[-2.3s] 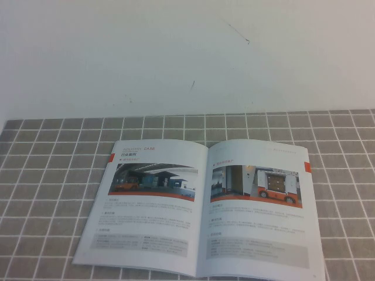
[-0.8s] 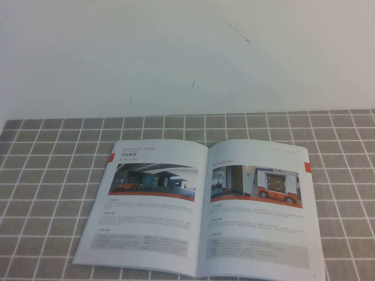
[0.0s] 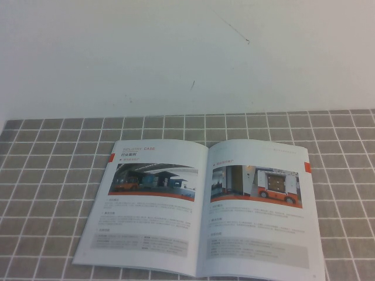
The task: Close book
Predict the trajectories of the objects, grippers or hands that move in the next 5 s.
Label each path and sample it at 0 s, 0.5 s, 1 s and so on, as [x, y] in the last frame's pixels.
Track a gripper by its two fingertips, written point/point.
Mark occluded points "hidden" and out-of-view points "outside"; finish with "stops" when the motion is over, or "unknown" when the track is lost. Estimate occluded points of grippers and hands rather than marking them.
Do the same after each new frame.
white printed booklet: [203, 208] [203, 208] [203, 208] [203, 208] [203, 208] [203, 209] [203, 209] [203, 210] [226, 210] [246, 209] [257, 207]
left gripper: outside outside outside [60, 193]/[59, 204] [88, 178]/[86, 189] [106, 172]/[104, 182] [107, 180]/[105, 189] [107, 187]/[105, 196] [151, 200]/[149, 209] [190, 203]/[188, 213] [204, 171]/[202, 184]
right gripper: outside outside outside outside [264, 194]/[275, 204] [260, 197]/[270, 207] [252, 202]/[260, 212] [244, 207]/[251, 216] [244, 207]/[251, 216] [247, 208]/[254, 217] [262, 213]/[269, 221]

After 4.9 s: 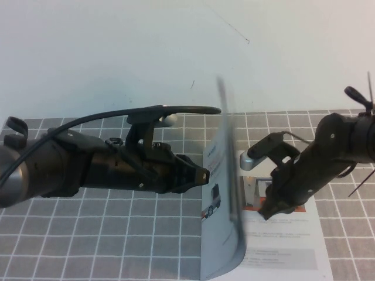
white printed booklet: [256, 207] [258, 211] [261, 214] stops
left gripper: [209, 172]/[207, 183] [185, 166]/[178, 190] [161, 159]/[149, 198] outside outside outside outside outside outside outside outside
right gripper: [259, 212]/[266, 220] [272, 217]/[279, 225] [285, 223]/[293, 230] outside outside outside outside outside outside outside outside

